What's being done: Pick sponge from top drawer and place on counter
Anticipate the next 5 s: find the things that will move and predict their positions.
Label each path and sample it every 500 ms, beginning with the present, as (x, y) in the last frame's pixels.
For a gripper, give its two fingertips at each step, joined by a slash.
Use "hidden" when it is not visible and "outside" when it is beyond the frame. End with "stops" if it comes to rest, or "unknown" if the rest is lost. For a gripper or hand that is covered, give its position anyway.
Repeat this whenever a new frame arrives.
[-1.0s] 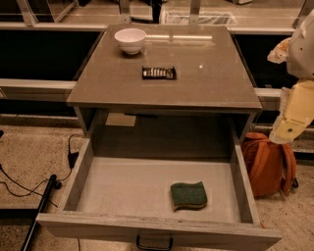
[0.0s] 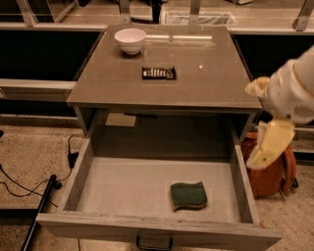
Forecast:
green and yellow sponge: (189, 196) (189, 196) (189, 196) (189, 196) (189, 196) (186, 190) (184, 185) (187, 161) (191, 134) (198, 105) (206, 81)
robot gripper with yellow fingers: (246, 90)/(250, 166) (229, 119)/(237, 192) (226, 122)/(235, 195) (211, 142)/(219, 200) (197, 163)/(202, 205) (194, 166)/(198, 201) (191, 170)/(194, 197) (194, 147)/(199, 173) (199, 120)/(204, 146) (208, 93)/(210, 116) (220, 73)/(216, 92)

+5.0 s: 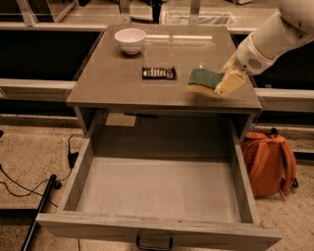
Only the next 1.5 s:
green and yellow sponge: (206, 81) (209, 81) (210, 86) (209, 88)
robot gripper with yellow fingers: (220, 73)/(216, 92) (222, 75)/(217, 92) (223, 80)/(217, 97) (231, 72)/(227, 108)

